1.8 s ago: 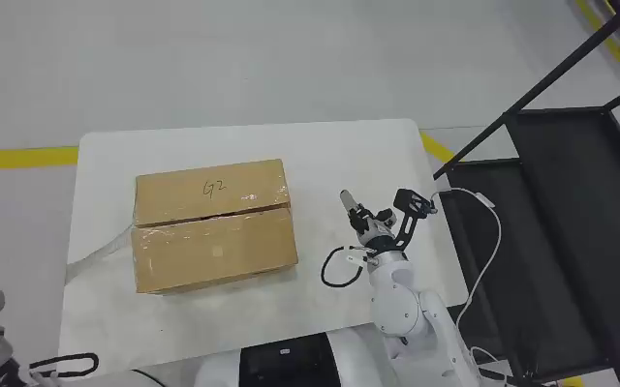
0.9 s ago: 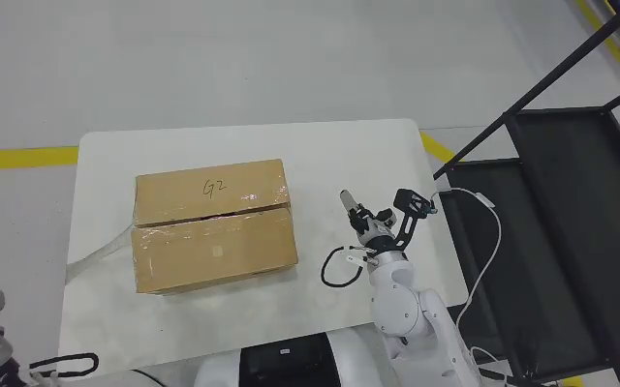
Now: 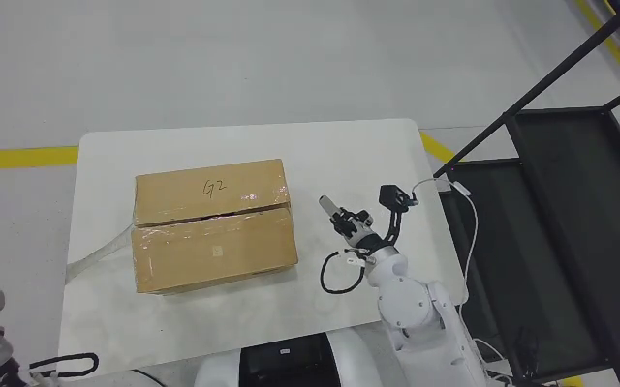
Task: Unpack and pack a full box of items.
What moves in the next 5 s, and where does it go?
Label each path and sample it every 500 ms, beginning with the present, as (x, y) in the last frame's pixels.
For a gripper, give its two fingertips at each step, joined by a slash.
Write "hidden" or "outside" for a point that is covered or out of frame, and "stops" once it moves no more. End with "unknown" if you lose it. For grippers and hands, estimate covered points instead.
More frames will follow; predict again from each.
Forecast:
robot's right gripper: (319, 198)/(354, 215) (314, 188)/(324, 211) (297, 192)/(311, 204) (285, 185)/(303, 202) (283, 178)/(297, 195) (281, 179)/(292, 195) (281, 177)/(288, 192) (280, 172)/(286, 186) (273, 162)/(279, 177) (264, 147)/(272, 163) (259, 135)/(267, 150)

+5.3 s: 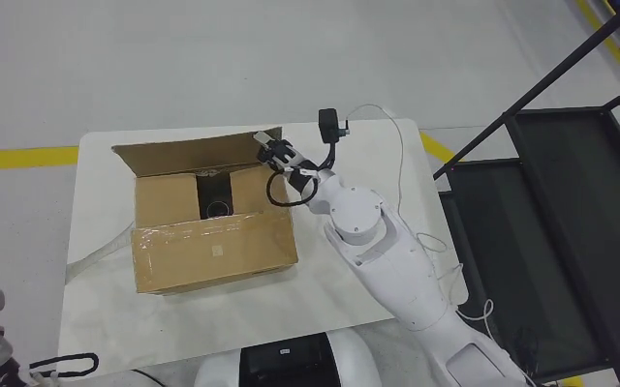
robot's right gripper: (255, 132)/(260, 141) (250, 129)/(251, 129) (253, 132)/(254, 132) (254, 128)/(255, 128) (258, 133)/(259, 133) (264, 122)/(265, 123) (279, 142)/(304, 157) (280, 171)/(302, 178) (271, 188)/(286, 194) (281, 190)/(287, 196) (292, 195)/(290, 202)

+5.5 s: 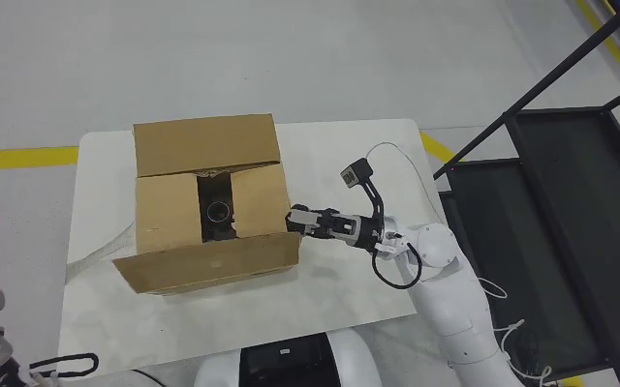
brown cardboard box: (211, 210) (211, 214) (211, 218) (212, 225) (213, 229) (213, 228) (213, 222) (213, 229) stops
robot's left gripper: outside outside (17, 283)/outside stops
robot's right gripper: (291, 213)/(286, 217) (286, 238)/(284, 239) (275, 259)/(275, 259) (271, 281)/(271, 281) (267, 304)/(267, 304) (265, 305)/(265, 304) (264, 295)/(264, 294) (275, 251)/(284, 243) (233, 242)/(278, 226) (234, 242)/(279, 226) (196, 250)/(242, 232)

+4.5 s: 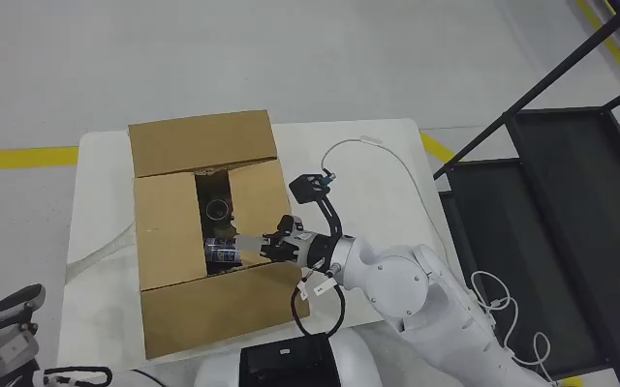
robot's left gripper: (17, 283)/outside (17, 283)/outside (17, 283)/outside (17, 283)/outside (17, 283)/outside (17, 283)/outside (17, 283)/outside (17, 283)/outside (17, 283)/outside (18, 278)/outside outside
robot's right gripper: (234, 242)/(279, 226) (196, 250)/(242, 232) (147, 234)/(202, 229) (155, 226)/(204, 229) (159, 231)/(181, 235) (170, 223)/(184, 227) (181, 216)/(200, 220) (177, 225)/(200, 229) (161, 229)/(181, 236) (148, 234)/(166, 241) (114, 245)/(139, 250)

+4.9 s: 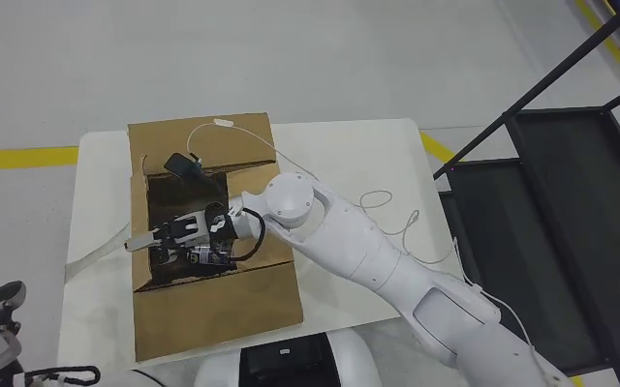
brown cardboard box: (210, 233) (205, 233) (201, 233) (199, 233) (198, 233) stops
robot's right gripper: (122, 244)/(144, 249) (89, 243)/(112, 249) (75, 239)/(76, 240) (75, 239)/(75, 240) (70, 264)/(70, 264) (67, 246)/(67, 246) (68, 257)/(69, 257) (62, 276)/(63, 276) (81, 276)/(81, 276) (97, 274)/(98, 274) (46, 253)/(47, 253)

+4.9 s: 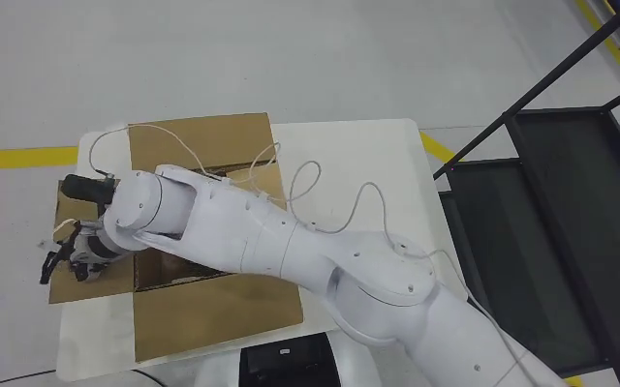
robot's left gripper: outside outside outside outside outside (64, 249)/outside (155, 206)/(122, 208) (195, 206)/(180, 188) (206, 214)/(200, 193) (206, 241)/(211, 208) (217, 230)/(232, 202)
robot's right gripper: (62, 267)/(63, 267) (75, 189)/(76, 189) (79, 221)/(100, 226) (65, 221)/(110, 236) (150, 158)/(185, 197) (225, 171)/(251, 206) (340, 159)/(336, 188) (373, 160)/(360, 184) stops

